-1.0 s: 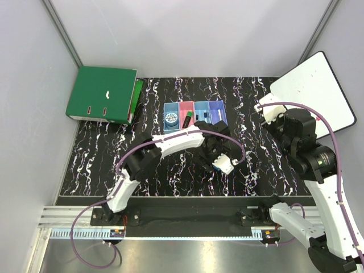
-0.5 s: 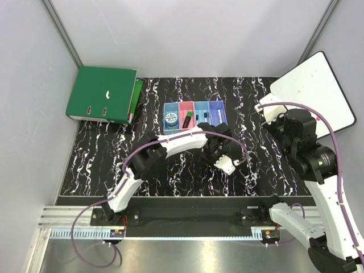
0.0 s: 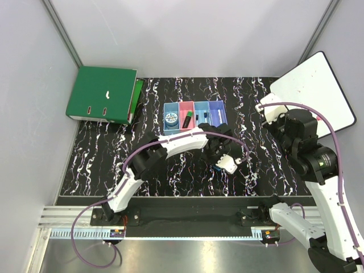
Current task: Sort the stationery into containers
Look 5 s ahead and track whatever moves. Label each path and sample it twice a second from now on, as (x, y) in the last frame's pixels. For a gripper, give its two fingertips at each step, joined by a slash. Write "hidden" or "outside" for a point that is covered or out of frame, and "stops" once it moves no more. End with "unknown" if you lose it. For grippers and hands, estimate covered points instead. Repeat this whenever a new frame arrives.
blue-capped black highlighter: (212, 165) (208, 149) (198, 117) (190, 114) (184, 118) (183, 120) stops
robot's left gripper: (212, 162)/(210, 165) (205, 149)/(205, 153) (198, 116)/(200, 118) (189, 113)/(193, 115) (183, 114)/(187, 115) (183, 117)/(187, 118) (181, 115)/(191, 118) (188, 111)/(192, 112) (195, 112)/(201, 114) (190, 115)/(195, 117) (192, 120)/(194, 121)
robot's right gripper: (275, 122)/(282, 117) (278, 121)/(285, 116) (281, 118)/(289, 114) (281, 117)/(288, 113) (281, 117)/(288, 113) (280, 117)/(288, 113) (279, 117)/(287, 113) (276, 118)/(285, 113) stops

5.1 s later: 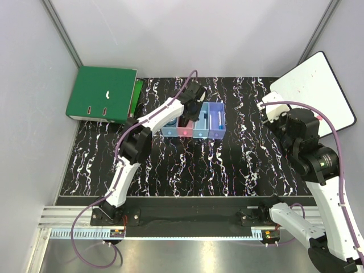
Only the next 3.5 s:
blue-capped black highlighter: (181, 121) (180, 118) (179, 128) (185, 136) (185, 138) stops
four-compartment organizer: (193, 120) (194, 122) (191, 130) (198, 136) (197, 137) (195, 138) stops
round blue-and-white tub: (169, 119) hidden (167, 124) (173, 134) (173, 136) (170, 137) stops
green-capped black highlighter: (186, 120) (186, 120) (185, 129) (191, 136) stops
black-capped white marker: (195, 122) (195, 124) (193, 132) (200, 139) (200, 139) (198, 140) stops
dark-blue-capped white marker: (205, 121) (204, 126) (204, 132) (210, 138) (210, 139) (208, 140) stops
white pen with blue tip: (220, 120) (220, 130) (219, 135) (226, 139) (225, 139) (223, 140) stops
robot's left gripper: (193, 120)/(194, 120) (192, 121)/(192, 121) (191, 130)/(191, 130) (198, 137)/(198, 137) (197, 138)/(198, 138) (194, 139)/(194, 139) (185, 141)/(198, 138) (192, 101)/(210, 103)
robot's right gripper: (277, 120)/(285, 115) (276, 120)/(284, 115) (276, 120)/(284, 115) (275, 123)/(283, 118) (275, 124)/(283, 119) (275, 125)/(283, 120) (275, 125)/(283, 121) (256, 137)/(276, 122)

